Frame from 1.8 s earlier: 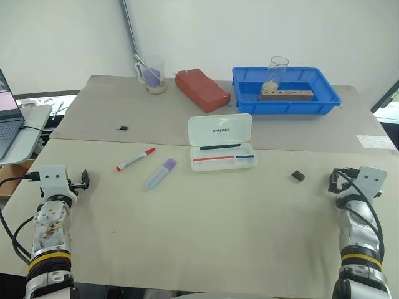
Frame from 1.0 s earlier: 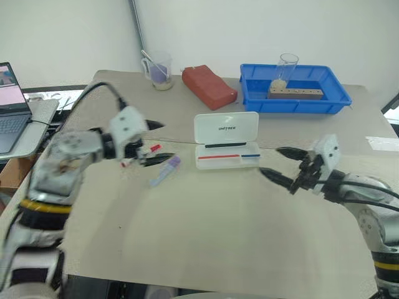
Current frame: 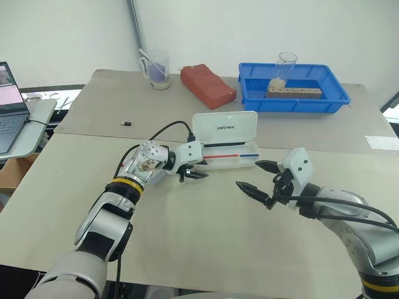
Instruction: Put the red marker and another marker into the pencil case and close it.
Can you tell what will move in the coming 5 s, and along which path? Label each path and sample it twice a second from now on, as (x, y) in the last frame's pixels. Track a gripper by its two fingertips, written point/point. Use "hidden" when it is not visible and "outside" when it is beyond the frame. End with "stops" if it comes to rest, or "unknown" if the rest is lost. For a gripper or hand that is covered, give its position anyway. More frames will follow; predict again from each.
white plastic pencil case: (226, 140) (226, 143) (228, 168) (228, 171) (229, 175) (229, 178) stops
red-capped white marker: (140, 156) hidden (140, 156) (140, 156) (140, 156) (140, 156) (140, 156) (137, 155) (142, 142) (178, 146) (219, 176)
left gripper: (209, 176)/(208, 164) (208, 171)/(207, 168) (204, 199)/(203, 196) (202, 206)/(204, 193) (200, 213)/(204, 190) (189, 204)/(192, 176) (153, 176)/(144, 154) (136, 161)/(124, 148) (144, 149)/(138, 142) (174, 151)/(171, 145) (214, 180)/(213, 173)
right gripper: (236, 182)/(255, 163) (237, 182)/(256, 163) (246, 189)/(263, 168) (246, 196)/(261, 173) (245, 202)/(259, 178) (240, 202)/(253, 176) (217, 185)/(229, 155) (200, 178)/(211, 145) (210, 181)/(222, 151) (229, 186)/(243, 159) (239, 196)/(253, 169)

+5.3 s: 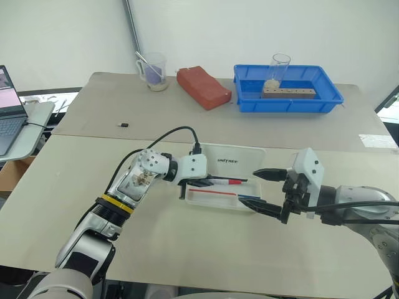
purple highlighter marker: hidden hidden (155, 172) (160, 171) (160, 170) (183, 182) (205, 193) (211, 197) stops
left gripper: (214, 184)/(213, 178) (218, 194)/(219, 173) (180, 168)/(173, 142) (164, 181)/(150, 165) (160, 176)/(154, 168) (179, 187)/(176, 177) (197, 198)/(197, 186) (202, 203)/(204, 185) (207, 201)/(212, 170) (215, 189)/(220, 154) (220, 190)/(224, 154)
right gripper: (238, 199)/(252, 173) (237, 197)/(251, 173) (229, 197)/(240, 169) (211, 204)/(217, 171) (217, 201)/(224, 169) (230, 203)/(240, 173) (244, 205)/(255, 177) (247, 205)/(258, 177) (264, 201)/(279, 178) (291, 194)/(307, 178) (293, 186)/(302, 176)

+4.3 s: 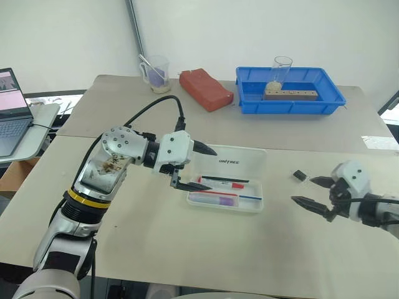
white plastic pencil case: (228, 178) (228, 178) (228, 178) (225, 178) (227, 178) (228, 178) (229, 178) (227, 178) (225, 189) (226, 193) (226, 193)
small black eraser: (300, 176) (300, 176) (300, 176) (281, 182) (261, 193) (251, 202) (250, 204) (249, 204) (248, 204) hidden hidden
left gripper: (213, 189)/(218, 154) (218, 190)/(223, 154) (223, 191)/(227, 154) (213, 193)/(217, 157) (201, 208)/(206, 172) (196, 190)/(200, 162) (196, 131)/(194, 120) (202, 136)/(201, 132) (205, 163)/(204, 160) (206, 189)/(204, 186) (206, 192)/(204, 190)
right gripper: (291, 197)/(309, 179) (292, 189)/(304, 177) (294, 181)/(299, 174) (275, 184)/(277, 179) (254, 195)/(256, 190) (245, 192)/(251, 179) (241, 166)/(255, 142) (243, 161)/(262, 135) (247, 176)/(263, 147) (245, 188)/(259, 162) (244, 189)/(258, 164)

